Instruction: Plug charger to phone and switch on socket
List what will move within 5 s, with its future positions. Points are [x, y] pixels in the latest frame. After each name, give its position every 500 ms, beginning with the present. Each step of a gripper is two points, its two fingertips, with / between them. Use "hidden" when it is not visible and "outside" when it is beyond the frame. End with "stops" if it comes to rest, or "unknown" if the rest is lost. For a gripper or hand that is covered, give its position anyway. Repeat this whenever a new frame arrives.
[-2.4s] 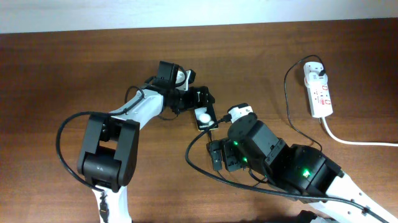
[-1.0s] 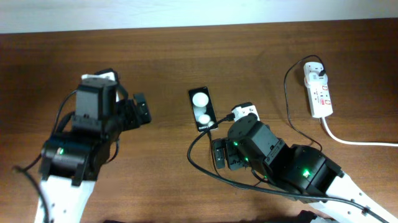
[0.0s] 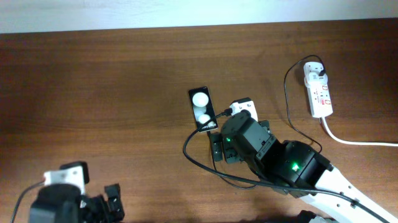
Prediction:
robot's left gripper: [78, 196]/[119, 186] [74, 182]/[113, 174] [85, 169]/[122, 164] [86, 169]/[124, 165] [99, 157]/[133, 154] [115, 146]/[147, 149] [117, 138]/[150, 144] stops

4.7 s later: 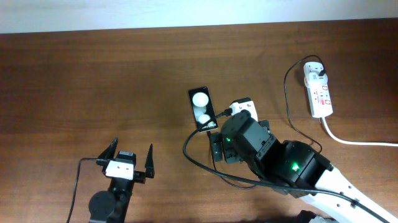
robot's right gripper: [214, 137]/[248, 128] [214, 137]/[248, 128] [224, 138]/[258, 130] [267, 114]/[304, 118] [297, 112]/[336, 119] [298, 109]/[336, 117] [309, 108]/[349, 115] [302, 123]/[336, 127] [296, 125]/[328, 128] [285, 131]/[315, 134] [283, 132]/[315, 133]

